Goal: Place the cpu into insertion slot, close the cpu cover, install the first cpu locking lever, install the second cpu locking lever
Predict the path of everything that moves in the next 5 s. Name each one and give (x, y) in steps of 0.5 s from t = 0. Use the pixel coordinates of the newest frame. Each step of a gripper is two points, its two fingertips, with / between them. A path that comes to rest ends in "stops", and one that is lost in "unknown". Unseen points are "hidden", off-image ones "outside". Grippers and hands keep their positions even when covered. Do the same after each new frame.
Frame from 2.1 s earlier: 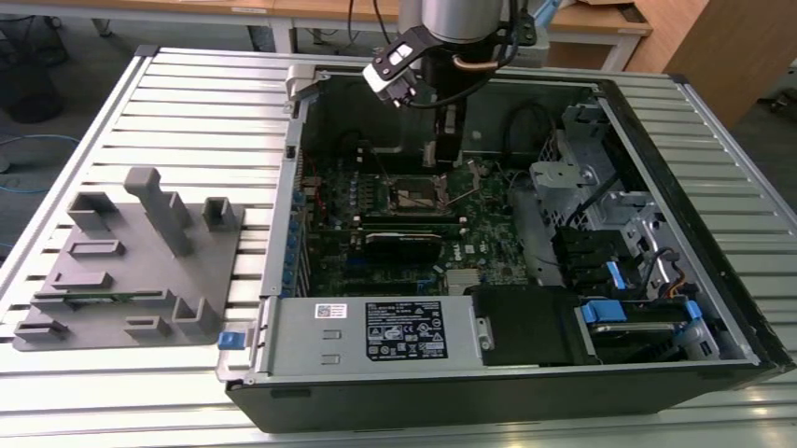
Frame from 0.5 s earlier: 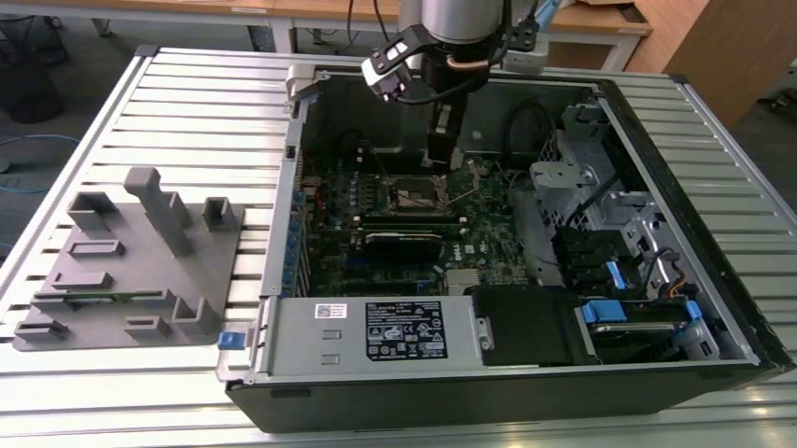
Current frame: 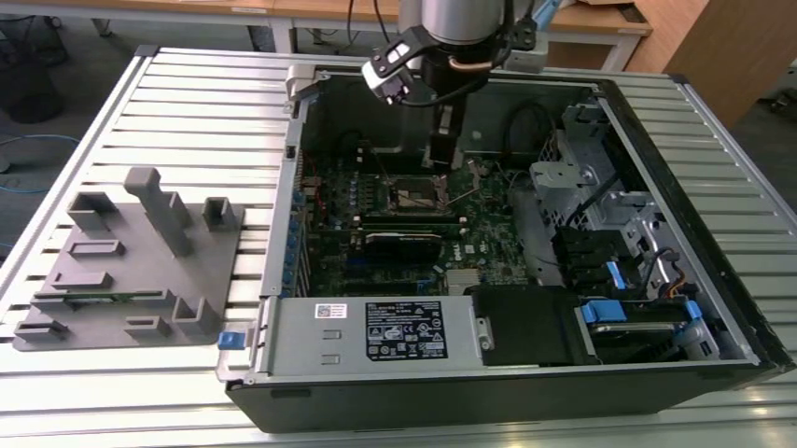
CPU chip: (442, 161) (443, 160) (445, 159) (441, 161) (438, 163) (435, 166) (432, 168) (430, 170) stops
gripper: (442, 183)/(446, 160) (443, 183)/(445, 160) (444, 183)/(443, 160) (445, 183)/(441, 159) (444, 184)/(439, 161) (438, 187)/(433, 163) (433, 190)/(429, 166) stops

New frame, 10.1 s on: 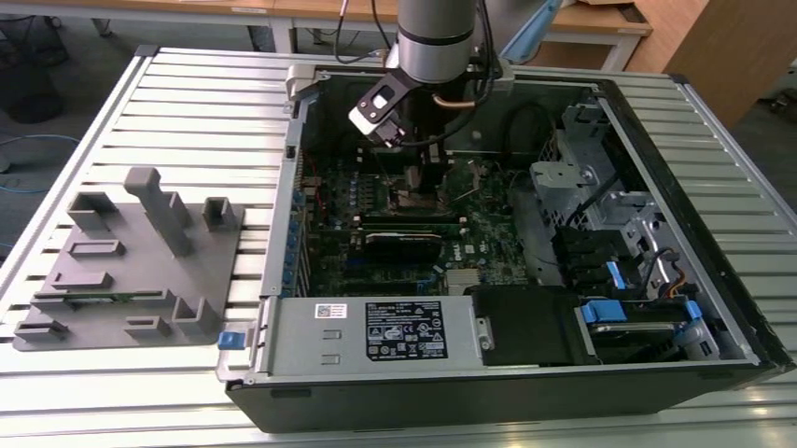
gripper: (427, 203)/(423, 180) (427, 204)/(423, 181) (426, 206)/(423, 183) (426, 208)/(422, 185) (426, 208)/(422, 186) (424, 209)/(420, 186) (422, 210)/(418, 188) (421, 213)/(417, 191) stops

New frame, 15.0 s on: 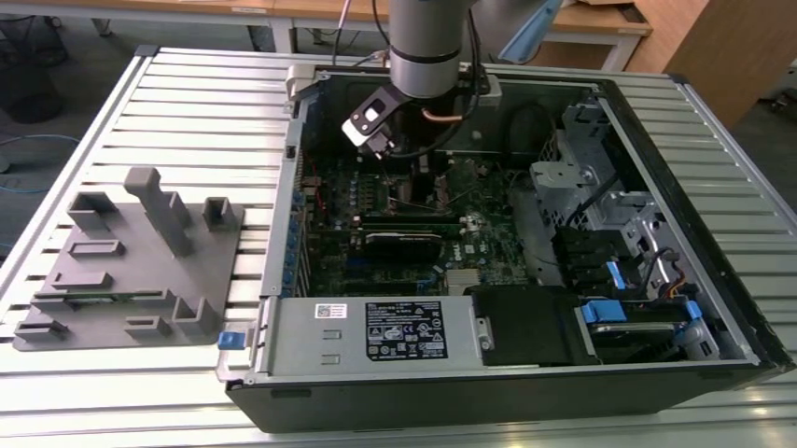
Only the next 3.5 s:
gripper: (419, 213)/(416, 187) (420, 208)/(417, 182) (420, 208)/(417, 182) (420, 207)/(417, 184) (419, 203)/(418, 189) (419, 198)/(418, 194) stops

